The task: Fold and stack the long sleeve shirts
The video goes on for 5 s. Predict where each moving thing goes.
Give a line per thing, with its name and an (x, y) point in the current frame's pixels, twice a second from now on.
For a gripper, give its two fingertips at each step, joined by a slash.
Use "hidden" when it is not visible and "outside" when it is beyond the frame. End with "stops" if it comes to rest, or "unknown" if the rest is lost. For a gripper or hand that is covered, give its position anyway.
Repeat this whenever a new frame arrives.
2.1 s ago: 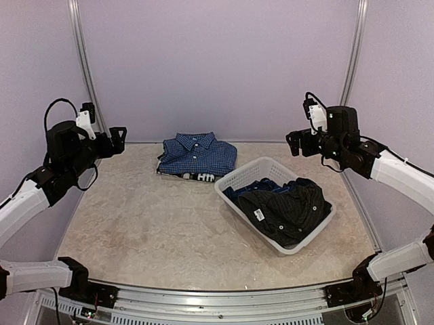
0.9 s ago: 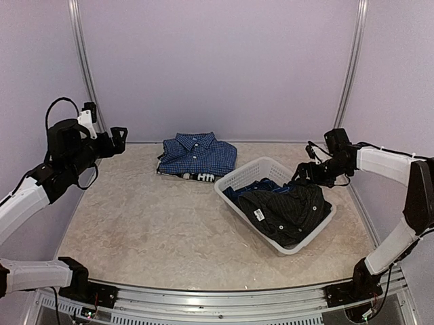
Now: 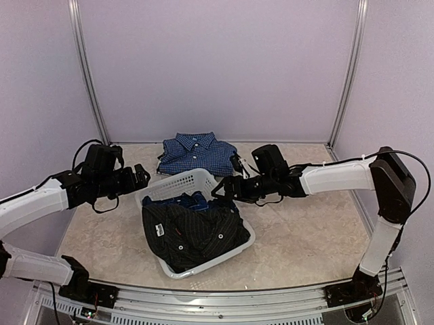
white plastic laundry basket: (193, 221) (193, 221) (175, 213) (148, 201) (120, 189) (110, 184) stops
dark pinstriped shirt: (193, 232) (193, 232) (174, 222) (146, 208) (117, 194) (106, 188) stops
navy plaid shirt: (186, 211) (186, 210) (170, 203) (146, 193) (123, 183) (113, 179) stops
folded blue checked shirt: (197, 155) (197, 155) (197, 155) (197, 154) (197, 154) (198, 154) (199, 154) (226, 162) (264, 171) (272, 172) (273, 171)
folded black shirt with white lettering: (194, 167) (194, 167) (194, 166) (193, 166) (193, 165) (194, 165) (196, 165) (227, 173) (265, 181) (269, 181) (269, 181)
robot's left gripper: (126, 185)/(149, 176) (143, 211)/(153, 206) (137, 181)/(139, 180) (118, 171)/(120, 171) (91, 166)/(95, 166) (66, 167)/(87, 169) (64, 134)/(87, 133) (87, 129)/(112, 131) (94, 128)/(119, 131) (96, 127)/(122, 130) (97, 127)/(122, 132)
robot's right gripper: (213, 193)/(230, 196) (218, 193)/(236, 194) (218, 196)/(236, 194) (227, 195)/(245, 192) (217, 177)/(236, 170) (200, 178)/(213, 164) (209, 180)/(214, 173) (258, 181)/(258, 181) (280, 188)/(299, 179) (238, 179)/(257, 170) (232, 183)/(245, 176)

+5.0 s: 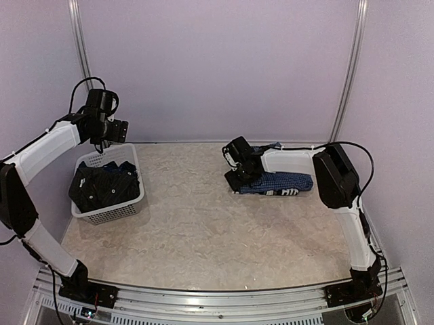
white plastic laundry basket: (108, 184) (108, 184) (108, 184) (108, 184) (108, 184) (105, 184) (105, 176) (109, 164) stops
dark pinstriped shirt: (104, 188) (104, 188) (104, 188) (104, 188) (103, 188) (99, 188) (100, 179) (105, 166) (109, 141) (114, 113) (216, 158)
navy plaid shirt: (111, 178) (111, 178) (111, 178) (111, 178) (110, 178) (109, 178) hidden hidden hidden (113, 159) (113, 159)
folded blue checked shirt: (273, 171) (306, 164) (304, 159) stops
folded black shirt with white lettering: (269, 181) (305, 173) (302, 169) stops
robot's left gripper: (97, 127)/(122, 132) (98, 128)/(123, 132) (104, 133)/(130, 137) (120, 165)/(141, 166) (112, 181)/(132, 181) (104, 191)/(109, 191) (107, 184)/(111, 185) (112, 165)/(116, 168) (107, 148)/(107, 148) (115, 78)/(115, 78) (196, 98)/(212, 102)
robot's right gripper: (232, 183)/(245, 176) (275, 179)/(289, 173) (264, 168)/(281, 162) (258, 149)/(280, 143) (254, 168)/(274, 162) (250, 174)/(270, 167) (248, 175)/(267, 168) (247, 177)/(265, 171) (244, 179)/(263, 173) (247, 175)/(266, 168) (291, 139)/(316, 137)

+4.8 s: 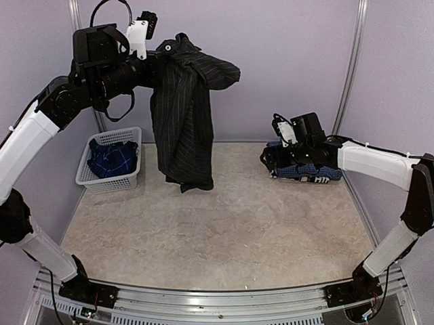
dark pinstriped shirt: (186, 109) (257, 223) (257, 223) (258, 220) (253, 196) (217, 154) (218, 159) (234, 232) (243, 240) (243, 240) (247, 237)
robot's left gripper: (167, 60)/(168, 60) (196, 147)/(223, 159) (190, 169)/(214, 176) (206, 205)/(224, 211) (217, 204)/(217, 204) (180, 90)/(180, 90) (177, 105)/(178, 105) (238, 244)/(243, 256) (223, 231)/(236, 259) (192, 241)/(207, 258) (192, 253)/(205, 267)
robot's right gripper: (262, 158)/(284, 153) (299, 151)/(323, 148) (271, 199)/(293, 192) (273, 176)/(273, 176) (281, 128)/(281, 128) (292, 105)/(292, 105) (305, 96)/(305, 96) (317, 170)/(322, 170) (297, 181)/(315, 178) (278, 212)/(296, 207) (284, 206)/(287, 205)

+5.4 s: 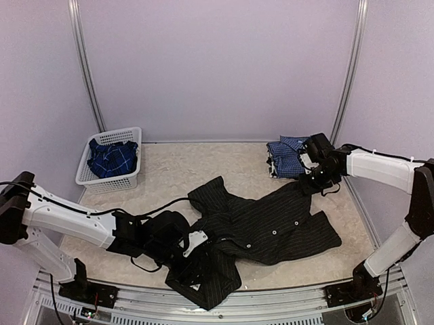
dark pinstriped shirt: (250, 234) (254, 231) (254, 231) (253, 229) (247, 217) (238, 210) (230, 203) (227, 201) (209, 188) (212, 165) (217, 169)
robot's left gripper: (198, 266)/(209, 281) (240, 265)/(245, 285) (249, 278)/(252, 296) (248, 283)/(249, 287) (228, 244)/(228, 244) (181, 153)/(181, 153) (186, 152)/(186, 152) (183, 149)/(183, 149) (165, 144)/(165, 144) (129, 92)/(129, 92) (122, 87)/(122, 87)
robot's right gripper: (305, 189)/(306, 189) (298, 173)/(310, 172) (301, 183)/(319, 181) (292, 194)/(309, 192) (288, 208)/(304, 205) (279, 211)/(293, 205) (248, 244)/(262, 229) (241, 247)/(256, 231) (254, 227)/(254, 227) (298, 128)/(298, 128) (302, 147)/(302, 147)

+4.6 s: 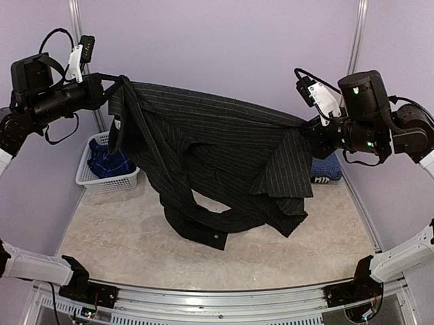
dark pinstriped shirt: (215, 158) (218, 173) (222, 188) (225, 203) (228, 198) (222, 197) (217, 196) (216, 196) (216, 195) (216, 195) (221, 199)
robot's left gripper: (121, 80)/(121, 80) (119, 95)/(119, 95) (144, 135)/(144, 135) (157, 161)/(157, 161) (163, 151)/(163, 151) (159, 151)/(159, 151) (162, 152)/(162, 152) (163, 151)/(163, 151) (163, 151)/(163, 151) (160, 149)/(160, 149) (151, 157)/(165, 157)
robot's right gripper: (301, 130)/(301, 130) (301, 160)/(301, 160) (305, 174)/(305, 173) (288, 182)/(288, 182) (287, 165)/(287, 165) (292, 171)/(296, 169) (269, 183)/(279, 177) (266, 196)/(275, 189) (275, 193)/(276, 192) (281, 171)/(281, 171) (301, 159)/(301, 159)

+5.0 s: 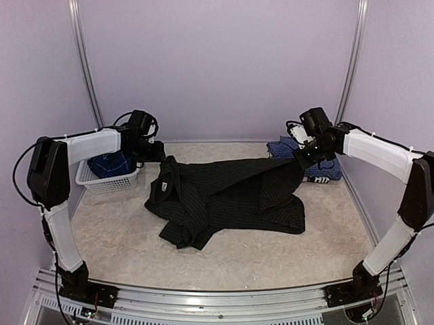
dark pinstriped shirt: (221, 199) (224, 200) (226, 201) (226, 201) (228, 190) (202, 176) (177, 179) (159, 198) (160, 202) stops
robot's left gripper: (153, 157)/(165, 157) (160, 155)/(180, 153) (180, 189)/(195, 189) (182, 191)/(187, 191) (162, 145)/(162, 145) (118, 81)/(118, 81) (106, 89)/(106, 89) (127, 108)/(127, 108) (139, 126)/(139, 126) stops
robot's right gripper: (300, 160)/(300, 160) (301, 158)/(301, 158) (299, 160)/(299, 160) (298, 162)/(299, 161) (304, 145)/(304, 145) (307, 105)/(308, 105) (328, 91)/(328, 91) (285, 132)/(288, 130) (216, 200)/(223, 192) (197, 203)/(203, 197) (199, 213)/(204, 208)

